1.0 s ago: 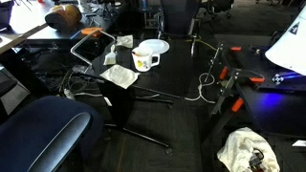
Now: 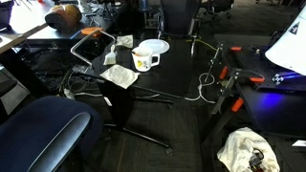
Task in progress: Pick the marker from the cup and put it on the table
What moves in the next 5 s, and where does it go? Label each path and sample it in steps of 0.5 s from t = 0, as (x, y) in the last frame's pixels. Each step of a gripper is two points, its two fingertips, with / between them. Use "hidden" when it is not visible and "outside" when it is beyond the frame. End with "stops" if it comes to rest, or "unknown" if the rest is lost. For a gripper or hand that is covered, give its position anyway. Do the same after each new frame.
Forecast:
gripper: outside outside outside outside (152, 8)/(167, 14) (148, 21)/(161, 28) (142, 31)/(154, 39) (138, 40)/(147, 46) (137, 44)/(144, 48) (139, 49)/(145, 52) (137, 52)/(144, 56)

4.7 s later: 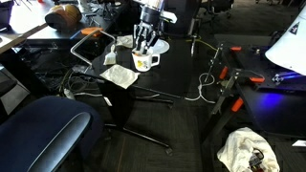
orange and white marker: (141, 59) (141, 59) (141, 59) (141, 54) (145, 39) (154, 28) (164, 29) (171, 40) (176, 48) (176, 52) (176, 55)
gripper: (138, 50)/(144, 54) (137, 54)/(142, 57) (137, 58)/(139, 58) (138, 52)/(140, 53) (141, 36)/(143, 37) (152, 22)/(154, 22) (162, 26)/(163, 27) (171, 40)/(173, 41) (173, 47)/(174, 48) (173, 49)/(176, 51) (169, 38)/(177, 44)

